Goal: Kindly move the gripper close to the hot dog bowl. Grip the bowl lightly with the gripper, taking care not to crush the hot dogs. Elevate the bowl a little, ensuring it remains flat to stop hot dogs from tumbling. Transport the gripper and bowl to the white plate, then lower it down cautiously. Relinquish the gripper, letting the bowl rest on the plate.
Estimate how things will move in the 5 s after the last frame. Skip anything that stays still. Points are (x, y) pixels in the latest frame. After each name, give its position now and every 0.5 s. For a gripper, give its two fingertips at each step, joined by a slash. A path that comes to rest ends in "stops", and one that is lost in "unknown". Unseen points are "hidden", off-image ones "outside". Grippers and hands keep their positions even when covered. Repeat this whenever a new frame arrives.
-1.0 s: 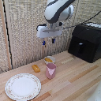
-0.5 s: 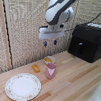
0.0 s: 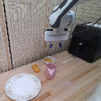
small white bowl: (50, 60) (50, 60) (50, 60) (50, 60) (50, 60) (50, 57) (50, 54) (50, 47) (45, 41) (39, 41) (33, 51)
golden hot dog: (48, 60) (48, 60) (49, 60) (49, 59) (49, 59) (49, 56) (49, 53) (49, 46) (44, 41) (38, 40) (32, 51)
gripper: (60, 46)/(52, 47) (60, 50)/(52, 51) (62, 54)/(54, 55) (61, 59)/(53, 60) (60, 61)/(54, 62) (57, 61)/(55, 61) (56, 54)/(55, 54) (56, 47)/(55, 47) (51, 41)/(50, 41) (45, 40)/(44, 41) (39, 45)/(39, 46)

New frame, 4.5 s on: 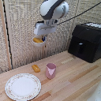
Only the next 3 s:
small white bowl: (39, 41) (33, 51) (27, 62) (23, 70) (23, 76) (23, 82) (23, 85)
golden hot dog: (38, 40) (32, 51) (26, 61) (22, 69) (22, 75) (22, 81) (22, 84)
gripper: (45, 40)/(44, 41) (39, 45)/(39, 46) (32, 56)/(32, 56) (26, 69)/(26, 69) (26, 79)/(25, 79) (26, 83)/(26, 83) (29, 76)/(26, 77)

